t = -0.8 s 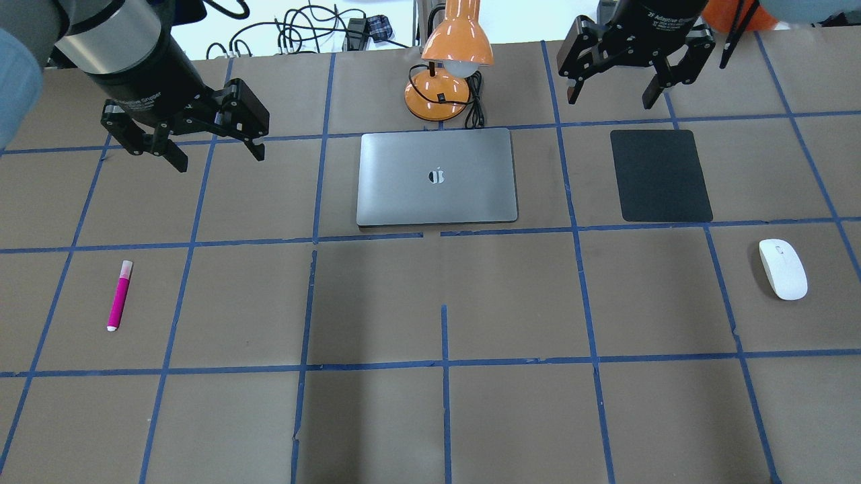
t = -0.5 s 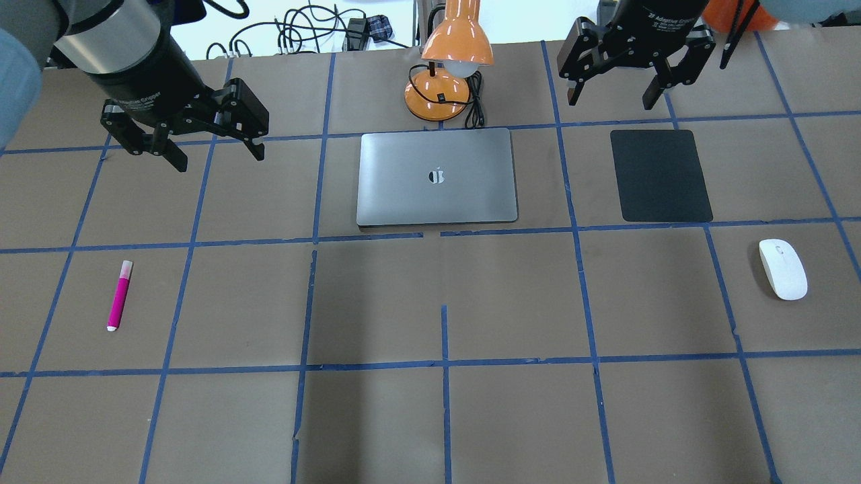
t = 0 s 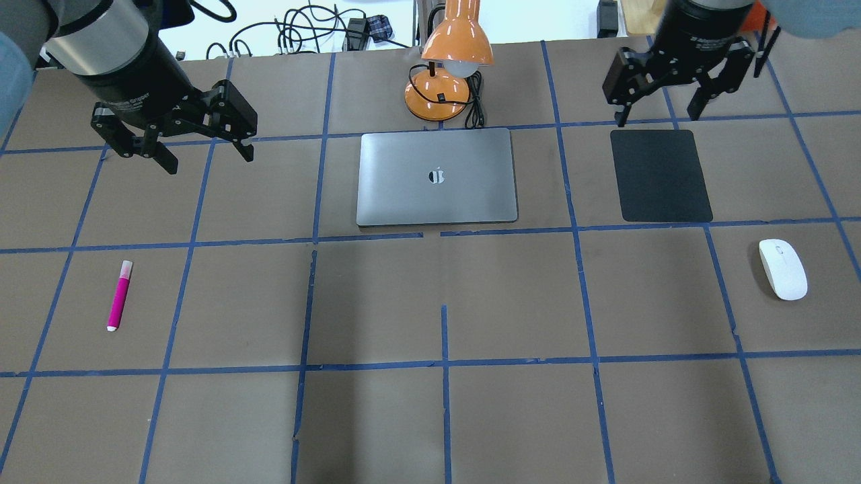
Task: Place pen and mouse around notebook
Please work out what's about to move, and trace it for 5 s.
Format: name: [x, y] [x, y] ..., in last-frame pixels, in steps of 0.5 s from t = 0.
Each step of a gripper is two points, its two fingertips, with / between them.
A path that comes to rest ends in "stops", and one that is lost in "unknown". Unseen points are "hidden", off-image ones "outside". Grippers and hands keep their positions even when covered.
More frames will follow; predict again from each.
pink marker pen: [120, 296] [120, 296] [120, 296] [120, 296] [120, 296] [123, 292] [143, 280] [262, 255] [402, 271] [431, 289] [448, 300]
white computer mouse: [783, 269] [783, 269] [783, 269] [783, 269] [783, 269] [782, 248] [763, 200] [680, 148] [656, 164] stops
robot's left gripper: [179, 169]/[248, 157] [115, 207]/[171, 198] [92, 261]/[137, 260] [101, 281]/[143, 281] [109, 286]/[143, 285] [123, 286]/[131, 286] [143, 274]/[151, 271] [258, 250]/[265, 245] [390, 273]/[393, 265] [435, 301]/[436, 293] [434, 304]/[437, 288]
robot's right gripper: [621, 123]/[688, 117] [753, 172]/[814, 166] [774, 247]/[829, 244] [761, 263]/[812, 261] [759, 266]/[807, 264] [768, 262]/[801, 260] [742, 199]/[776, 195] [661, 147]/[691, 145] [643, 161]/[679, 160] [638, 159]/[684, 158] [632, 145]/[680, 144]

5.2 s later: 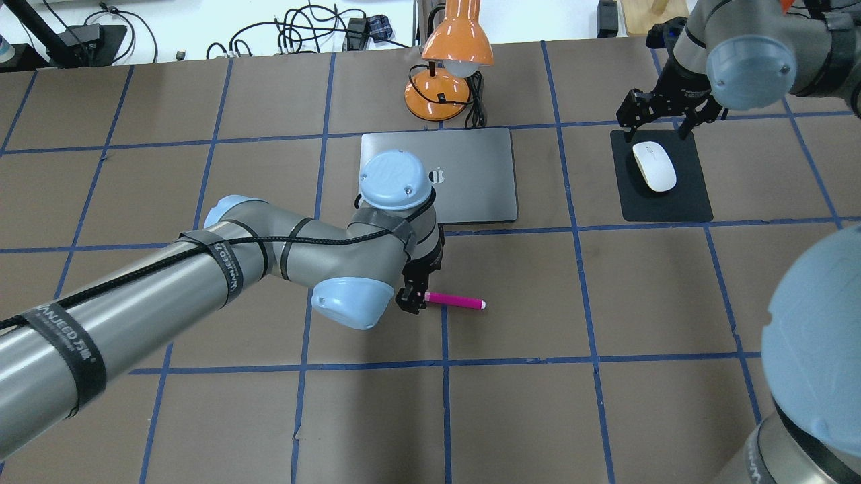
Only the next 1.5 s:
robot's left gripper: [422, 304]/[434, 271] [367, 270]/[417, 248] [288, 221]/[350, 211] [222, 186]/[290, 175]
robot's right gripper: [627, 139]/[677, 137] [603, 126]/[664, 125] [608, 113]/[677, 112] [601, 108]/[671, 109]

